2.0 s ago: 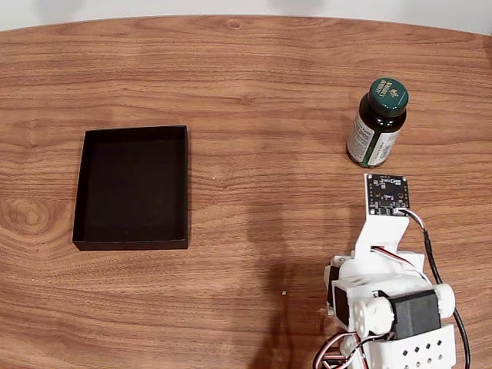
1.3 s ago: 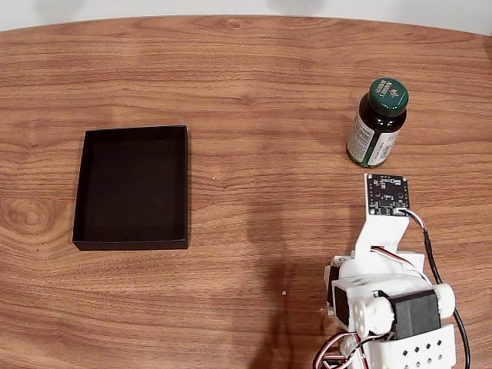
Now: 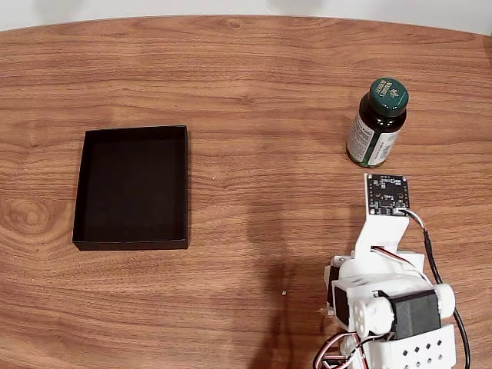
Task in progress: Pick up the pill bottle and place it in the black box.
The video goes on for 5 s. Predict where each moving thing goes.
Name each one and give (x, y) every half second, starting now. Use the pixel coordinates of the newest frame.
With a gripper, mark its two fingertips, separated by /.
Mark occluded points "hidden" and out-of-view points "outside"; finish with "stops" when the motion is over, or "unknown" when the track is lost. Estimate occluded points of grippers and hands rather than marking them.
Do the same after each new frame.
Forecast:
gripper: (352, 182)/(352, 187) (352, 184)/(352, 188) (374, 177)/(374, 183) (383, 161)/(381, 175) (414, 131)/(406, 149) (460, 120)/(446, 146) (489, 112)/(470, 140) (480, 95)/(456, 118) (454, 83)/(432, 107) (446, 85)/(427, 111) (450, 65)/(435, 90)

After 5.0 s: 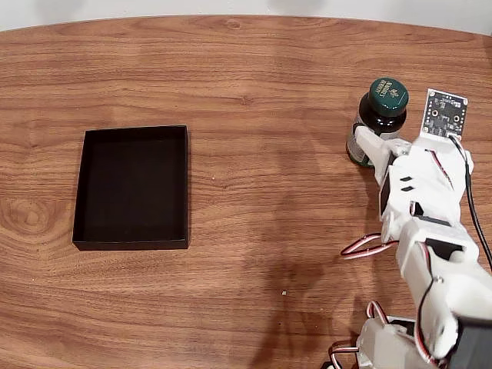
green pill bottle: (377, 124) (377, 124) (376, 124) (374, 123) (371, 123) (350, 133) (322, 132) (281, 135) (224, 144) (177, 146) (140, 145)
gripper: (450, 65)/(435, 90) (436, 55)/(422, 78) (425, 56)/(413, 78) (426, 49)/(417, 66) (417, 50)/(410, 66) (395, 50)/(386, 67) (394, 34)/(380, 47) (317, 36)/(305, 56) (237, 30)/(232, 54) (168, 42)/(166, 66) (130, 49)/(129, 71)

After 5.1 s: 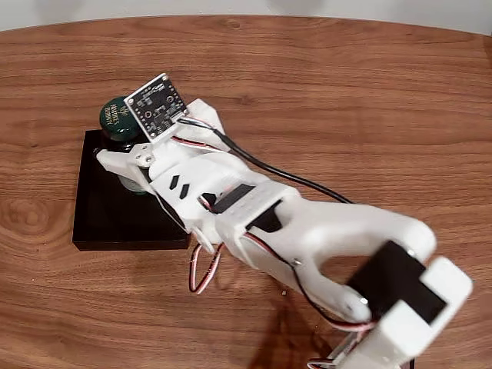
green pill bottle: (132, 145) (133, 145) (134, 144) (137, 143) (142, 141) (148, 140) stops
gripper: (127, 51)/(125, 73) (118, 67)/(118, 87) (124, 66)/(124, 84) (148, 66)/(146, 85) (161, 71)/(159, 92) (165, 76)/(164, 90) (162, 80)/(161, 97) (182, 83)/(181, 105) (229, 68)/(222, 92) (275, 50)/(268, 73) (316, 70)/(309, 92)

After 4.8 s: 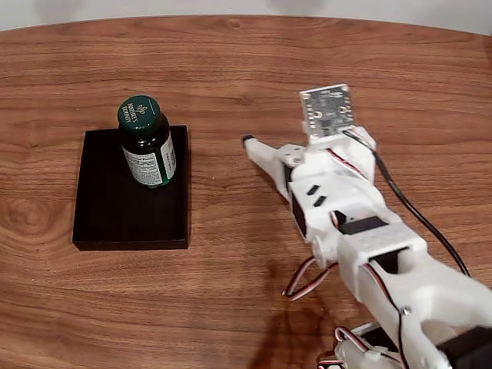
gripper: (310, 52)/(302, 75) (325, 89)/(320, 111) (330, 128)/(331, 140) (334, 161)/(335, 162) (333, 183)/(333, 183) (337, 185)/(338, 187) (343, 184)/(343, 187) stops

